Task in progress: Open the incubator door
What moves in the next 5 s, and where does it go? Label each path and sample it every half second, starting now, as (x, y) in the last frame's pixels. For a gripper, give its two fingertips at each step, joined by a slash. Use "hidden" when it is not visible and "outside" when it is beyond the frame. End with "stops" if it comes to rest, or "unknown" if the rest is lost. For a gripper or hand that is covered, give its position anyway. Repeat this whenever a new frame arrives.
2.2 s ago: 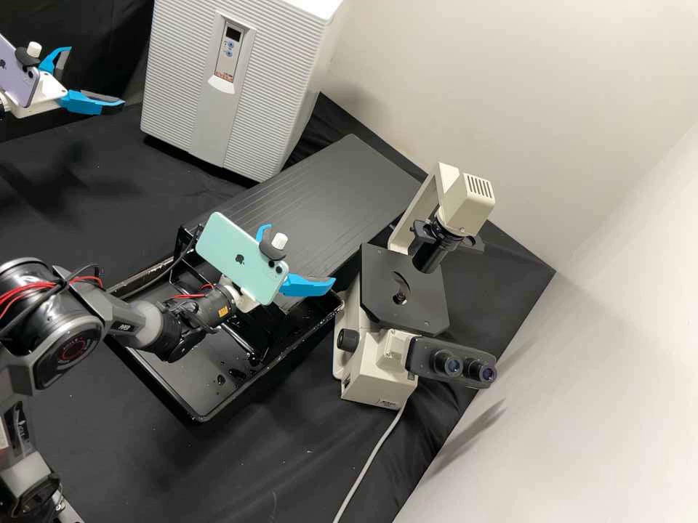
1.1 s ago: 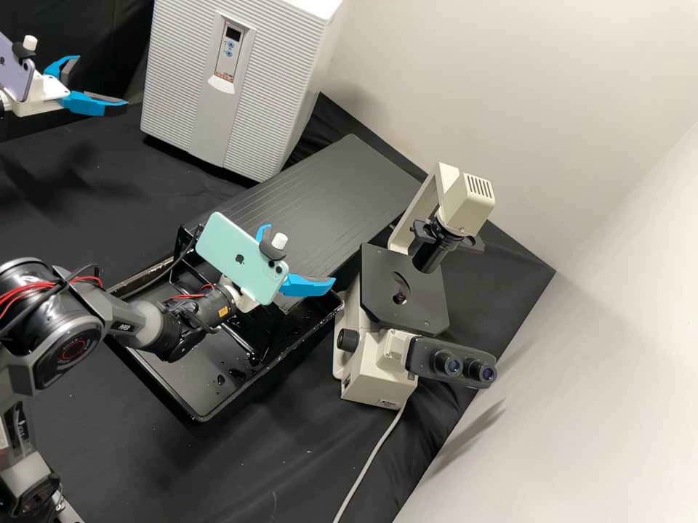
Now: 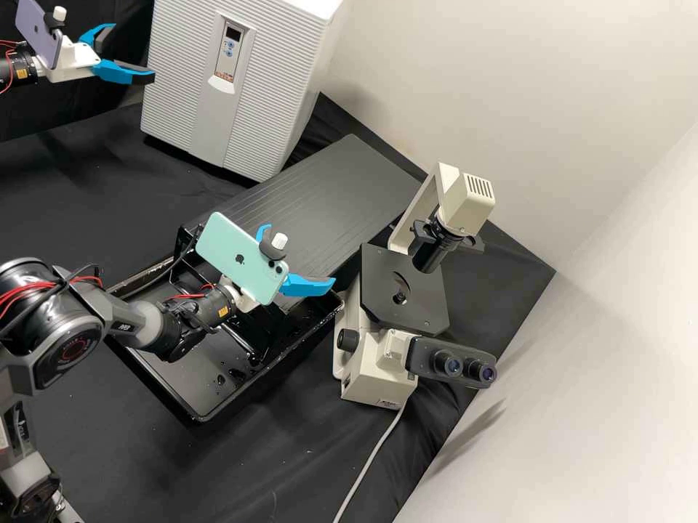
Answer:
left gripper: (154, 75)/(116, 25) (169, 73)/(131, 25) (184, 72)/(147, 24) (192, 69)/(154, 24) (190, 74)/(154, 32) (186, 83)/(152, 42) (183, 89)/(152, 49) (181, 79)/(152, 37) (186, 75)/(153, 34) stops

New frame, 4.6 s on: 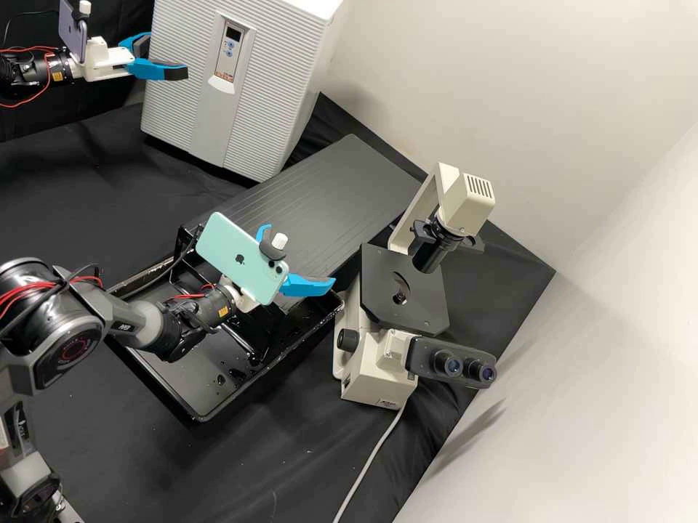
left gripper: (188, 73)/(154, 34) (188, 72)/(154, 34) (187, 71)/(154, 34) (186, 67)/(154, 34) (183, 60)/(154, 34) (178, 54)/(154, 34) (176, 52)/(154, 34) (175, 51)/(154, 35) (170, 54)/(151, 38) (160, 63)/(145, 46) (148, 75)/(139, 59)

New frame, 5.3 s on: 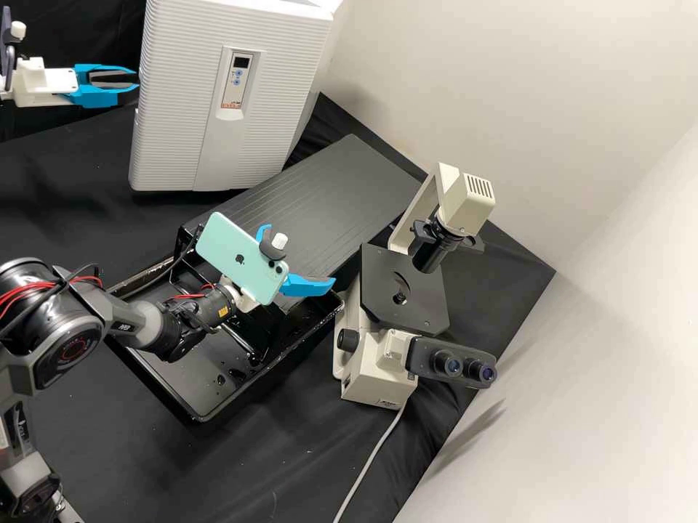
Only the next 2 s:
white ribbed incubator door: (221, 94) (233, 104) (237, 107) (241, 111) (244, 113)
left gripper: (138, 85)/(137, 72) (128, 93)/(125, 80) (121, 79)/(114, 64) (114, 65)/(102, 48) (108, 54)/(93, 36)

